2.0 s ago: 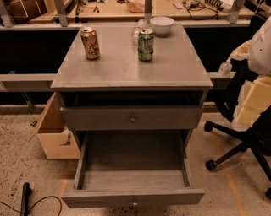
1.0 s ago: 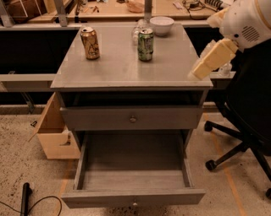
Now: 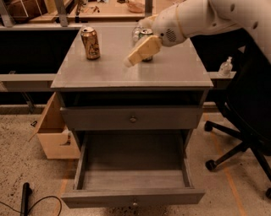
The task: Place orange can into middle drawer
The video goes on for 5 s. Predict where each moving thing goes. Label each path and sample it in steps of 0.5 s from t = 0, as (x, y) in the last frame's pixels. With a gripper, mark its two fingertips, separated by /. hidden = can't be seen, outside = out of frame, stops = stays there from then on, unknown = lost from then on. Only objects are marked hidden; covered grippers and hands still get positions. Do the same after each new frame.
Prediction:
orange can: (90, 43) (90, 43) (90, 43) (90, 43) (90, 43) (90, 43) (90, 43) (92, 41) (96, 39) (105, 33) (109, 36)
robot gripper: (126, 64)/(140, 22) (119, 64)/(136, 26) (114, 65)/(134, 30) (105, 65)/(132, 37) (96, 62)/(124, 38) (86, 56)/(112, 34) (82, 50)/(103, 33) (82, 45)/(97, 34) (86, 42)/(98, 32) (95, 36)/(107, 27) (98, 39)/(111, 27)

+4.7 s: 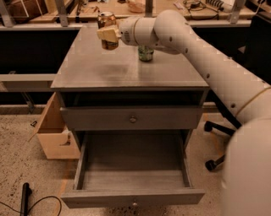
orange can: (108, 31) (108, 46) (105, 75) (102, 94) (100, 113) (99, 128) (98, 137) (102, 146) (107, 151) (110, 157) (111, 162)
robot gripper: (98, 34)/(110, 25) (97, 49)/(110, 37) (94, 80)/(108, 65) (92, 99)/(106, 84) (90, 118)/(104, 103) (88, 134)/(102, 118) (88, 144)/(101, 126) (94, 153)/(105, 136) (99, 158)/(109, 141) (102, 164)/(111, 147) (103, 168)/(113, 153)

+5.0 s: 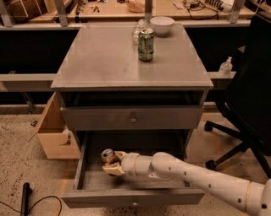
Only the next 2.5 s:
orange can: (111, 162) (112, 164) (115, 169) (124, 175) (143, 181) (145, 183)
robot gripper: (103, 168)/(113, 153) (103, 170)/(114, 155) (103, 172)/(117, 151) (104, 175)/(122, 145) (107, 175)/(130, 140) (117, 168)/(133, 146)

